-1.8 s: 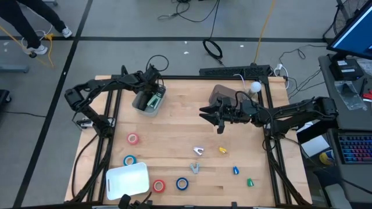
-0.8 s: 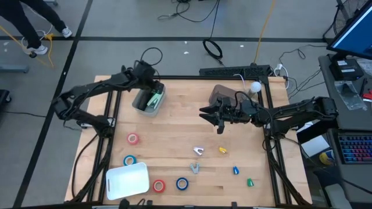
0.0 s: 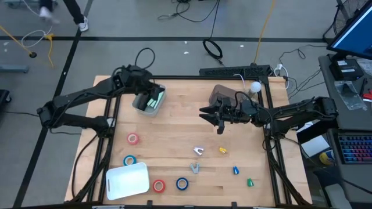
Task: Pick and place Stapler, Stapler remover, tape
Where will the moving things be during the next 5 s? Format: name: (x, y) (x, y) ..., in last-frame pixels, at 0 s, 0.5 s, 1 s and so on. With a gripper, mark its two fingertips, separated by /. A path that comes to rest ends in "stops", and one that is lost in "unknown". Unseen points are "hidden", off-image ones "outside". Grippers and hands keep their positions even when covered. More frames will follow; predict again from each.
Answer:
robot's left gripper: (160, 86)/(164, 89) (171, 99)/(173, 104) (175, 119)/(173, 127) (163, 123)/(160, 130) (157, 125)/(154, 131) stops
robot's right gripper: (199, 114)/(199, 110) (199, 114)/(199, 110) (208, 134)/(205, 129) (212, 143)/(210, 138) (219, 150)/(220, 147) (227, 155)/(230, 153) (228, 155)/(231, 153) (228, 154)/(230, 153) (228, 155)/(230, 152) (228, 156)/(230, 154) (224, 153)/(229, 147)

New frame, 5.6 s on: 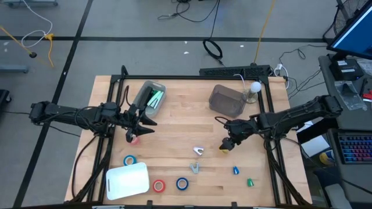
robot's right gripper: (220, 148)/(225, 145) (222, 150)/(227, 143) (221, 153)/(227, 145) (219, 153)/(225, 145) (220, 153)/(226, 146) (220, 153)/(225, 146) (221, 155)/(227, 148) (223, 159)/(229, 152) (223, 157)/(228, 152) (224, 155)/(227, 152) (220, 149)/(221, 147)

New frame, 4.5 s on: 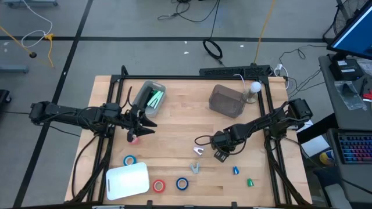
robot's left gripper: (157, 126)/(155, 132) (158, 121)/(156, 125) (160, 119)/(159, 124) (162, 121)/(162, 125) (162, 119)/(162, 124) (162, 118)/(162, 123) (162, 110)/(162, 115) (161, 104)/(161, 109) stops
robot's right gripper: (224, 155)/(227, 152) (220, 149)/(221, 147) (216, 143)/(217, 142) (199, 133)/(200, 132) (187, 119)/(187, 117) (186, 113)/(187, 105) (176, 104)/(179, 95) (178, 107)/(182, 99) (180, 106)/(184, 99) stops

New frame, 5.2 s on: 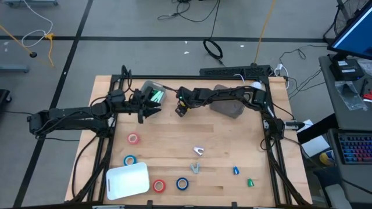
yellow staple remover: (183, 107) hidden hidden hidden (166, 80) (162, 77) (161, 80) (160, 83) stops
robot's left gripper: (161, 105)/(161, 109) (161, 105)/(161, 109) (161, 105)/(161, 109) (161, 106)/(161, 109) (160, 97)/(161, 100) (167, 90)/(168, 94) (172, 90)/(173, 96) (169, 87)/(170, 94) (165, 84)/(166, 91) (165, 86)/(166, 93) (167, 88)/(168, 94)
robot's right gripper: (181, 107)/(187, 102) (184, 107)/(187, 104) (182, 106)/(183, 105) (173, 98)/(174, 96) (165, 78)/(166, 76) (161, 81)/(160, 79) (160, 84)/(160, 81) stops

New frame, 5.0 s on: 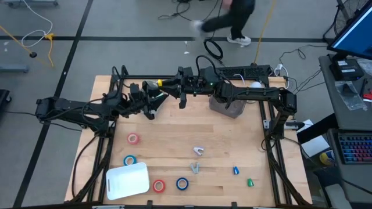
robot's left gripper: (167, 88)/(168, 94) (166, 86)/(168, 92) (165, 84)/(167, 90) (163, 83)/(166, 89) (163, 83)/(166, 89) (160, 81)/(162, 87) (155, 79)/(157, 85) (152, 79)/(154, 85) (151, 79)/(153, 85) (152, 79)/(154, 85) (146, 77)/(149, 82)
robot's right gripper: (159, 86)/(159, 84) (159, 85)/(159, 82) (159, 85)/(159, 83) (159, 85)/(159, 83) (159, 88)/(159, 85) (159, 89)/(160, 86) (160, 92)/(160, 90) stops

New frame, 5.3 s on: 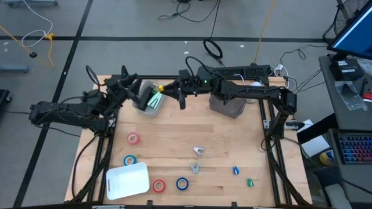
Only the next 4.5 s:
yellow staple remover: (160, 88) (166, 76) (168, 67) (169, 63) (168, 62) (165, 68) (162, 72) (160, 77) (160, 82) (161, 77)
robot's left gripper: (137, 73)/(142, 77) (124, 72)/(131, 74) (117, 72)/(125, 73) (116, 74)/(124, 76) (115, 76)/(123, 78) (125, 76)/(131, 79) (139, 74)/(142, 78) (151, 72)/(153, 74) (156, 72)/(156, 77) (158, 77)/(157, 83)
robot's right gripper: (161, 91)/(162, 89) (167, 77)/(167, 76) (169, 69)/(170, 68) (169, 65)/(170, 65) (169, 64)/(169, 64) (165, 70)/(166, 69) (163, 76)/(163, 74) (161, 80)/(161, 77) (161, 84)/(161, 82) (161, 81)/(162, 78)

